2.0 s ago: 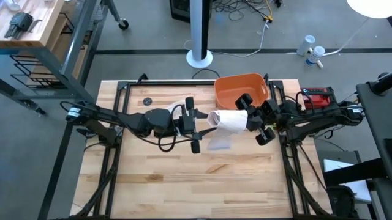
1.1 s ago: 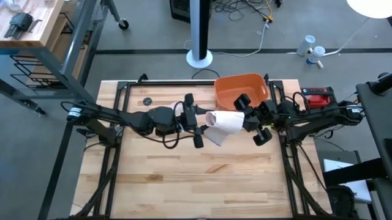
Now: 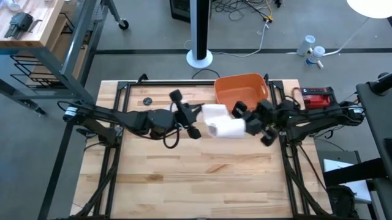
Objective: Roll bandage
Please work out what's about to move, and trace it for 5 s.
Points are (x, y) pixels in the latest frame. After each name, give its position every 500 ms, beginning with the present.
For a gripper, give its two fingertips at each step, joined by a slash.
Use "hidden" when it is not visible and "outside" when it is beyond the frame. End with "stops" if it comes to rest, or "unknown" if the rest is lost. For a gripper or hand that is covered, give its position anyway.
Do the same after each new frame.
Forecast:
white bandage: (223, 122) (217, 120) (214, 119) (213, 118) (211, 116) (209, 116) (211, 121) (212, 125) (214, 129) (216, 128) (217, 124)
robot's left gripper: (204, 104)/(205, 105) (178, 99)/(180, 102) (178, 102)/(181, 108) (199, 115)/(201, 123) (207, 121)/(208, 122) (205, 122)/(206, 124) (194, 119)/(195, 122) (199, 123)/(200, 129) (200, 129)/(200, 142) (212, 127)/(212, 131) (218, 131)/(218, 131)
robot's right gripper: (237, 126)/(236, 125) (226, 120)/(225, 119) (225, 120)/(225, 119) (223, 119)/(222, 118) (220, 115)/(220, 113) (220, 114)/(220, 113) (222, 127)/(222, 126) (229, 131)/(228, 129) (227, 127)/(227, 125) (229, 123)/(228, 122) (231, 116)/(230, 115)

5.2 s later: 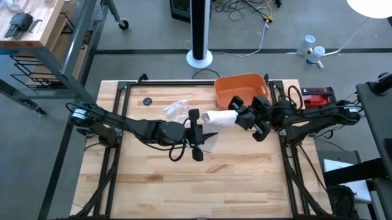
white bandage: (216, 125) (213, 126) (210, 127) (209, 125) (207, 124) (210, 130) (216, 130) (218, 128) (224, 123) (231, 124) (221, 117)
robot's left gripper: (218, 133)/(218, 133) (216, 140)/(216, 140) (215, 144)/(215, 144) (215, 124)/(215, 125) (208, 106)/(209, 108) (206, 103)/(208, 105) (206, 111)/(207, 116) (204, 106)/(207, 118) (199, 101)/(203, 112) (182, 94)/(186, 100) (188, 107)/(191, 118)
robot's right gripper: (230, 116)/(229, 115) (225, 112)/(225, 111) (218, 114)/(218, 112) (217, 119)/(217, 118) (218, 133)/(218, 132) (223, 144)/(223, 142) (233, 141)/(232, 139) (236, 135)/(236, 133) (241, 127)/(240, 125) (241, 121)/(241, 120) (232, 120)/(232, 118)

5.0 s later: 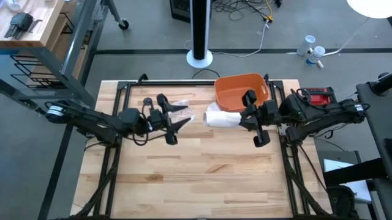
white bandage: (221, 117) (216, 125) (216, 126) (215, 122) (214, 119) (211, 119) (211, 121) (210, 121) (211, 141) (211, 138) (213, 132)
robot's left gripper: (188, 107)/(191, 118) (204, 112)/(206, 123) (207, 128)/(206, 139) (207, 123)/(207, 130) (208, 128)/(208, 129) (203, 137)/(203, 137) (205, 111)/(205, 111) (209, 103)/(210, 106) (207, 98)/(210, 107) (206, 98)/(210, 109) (201, 121)/(200, 131)
robot's right gripper: (232, 120)/(232, 118) (226, 123)/(225, 121) (224, 124)/(224, 123) (225, 120)/(225, 119) (225, 117)/(224, 116) (221, 116)/(221, 115) (216, 123)/(216, 122) (217, 129)/(216, 128) (218, 135)/(217, 134) (219, 138)/(218, 137) (228, 133)/(228, 132)

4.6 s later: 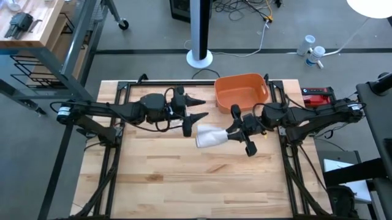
white bandage: (211, 136) (214, 131) (213, 133) (211, 133) (211, 131) (210, 129) stops
robot's left gripper: (206, 102)/(208, 112) (202, 123)/(200, 133) (198, 117)/(198, 127) (204, 134)/(200, 144) (209, 139)/(206, 148) (210, 137)/(210, 137) (208, 140)/(208, 140) (209, 136)/(209, 136) (210, 131)/(210, 131) (211, 124)/(210, 129) (211, 119)/(209, 128)
robot's right gripper: (221, 138)/(220, 137) (227, 132)/(227, 131) (222, 132)/(221, 131) (221, 132)/(221, 131) (221, 133)/(220, 131) (220, 125)/(219, 124) (217, 127)/(217, 126) (217, 129)/(217, 128) (217, 130)/(217, 128) (216, 130)/(216, 129) (217, 134)/(217, 133)

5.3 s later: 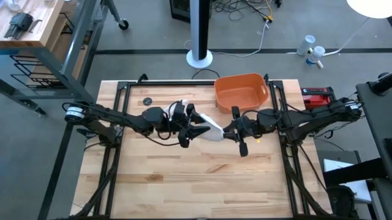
white bandage: (208, 129) (209, 131) (211, 137) (212, 142) (220, 133) (221, 128) (210, 132) (208, 137) stops
robot's left gripper: (211, 118)/(210, 126) (211, 118)/(210, 126) (206, 114)/(206, 124) (204, 113)/(205, 124) (197, 128)/(193, 141) (194, 125)/(193, 138) (196, 122)/(197, 133) (201, 126)/(201, 136) (202, 131)/(203, 139) (205, 131)/(205, 139) (204, 134)/(205, 140)
robot's right gripper: (217, 137)/(217, 136) (218, 139)/(218, 138) (219, 138)/(219, 138) (220, 142)/(220, 141) (234, 137)/(233, 136) (227, 128)/(227, 127) (216, 137)/(216, 136) (214, 138)/(214, 138) (210, 137)/(211, 136) (208, 141)/(210, 134) (212, 143)/(215, 134)

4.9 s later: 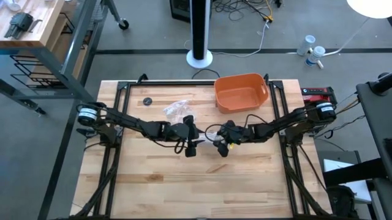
white bandage: (208, 137) (210, 138) (212, 138) (213, 139) (213, 138) (212, 138) (211, 138) (215, 134) (223, 129) stops
clear plastic wrapper: (180, 114) (180, 114) (180, 114) (180, 114) (180, 114) (180, 114) (180, 114) (180, 114) (180, 114) (180, 118) (179, 129)
robot's left gripper: (204, 133)/(204, 140) (208, 134)/(209, 140) (209, 136)/(210, 140) (209, 135)/(209, 139) (210, 135)/(211, 140) (211, 136)/(211, 140) (211, 138)/(211, 143) (198, 138)/(198, 143) (181, 127)/(182, 130) (178, 113)/(180, 115) (182, 126)/(184, 128)
robot's right gripper: (211, 144)/(214, 134) (214, 143)/(217, 134) (217, 145)/(221, 135) (223, 149)/(227, 138) (224, 144)/(227, 132) (218, 146)/(221, 135) (217, 146)/(219, 138) (219, 141)/(220, 138) (226, 132)/(227, 129) (223, 135)/(224, 133) (220, 134)/(220, 132)

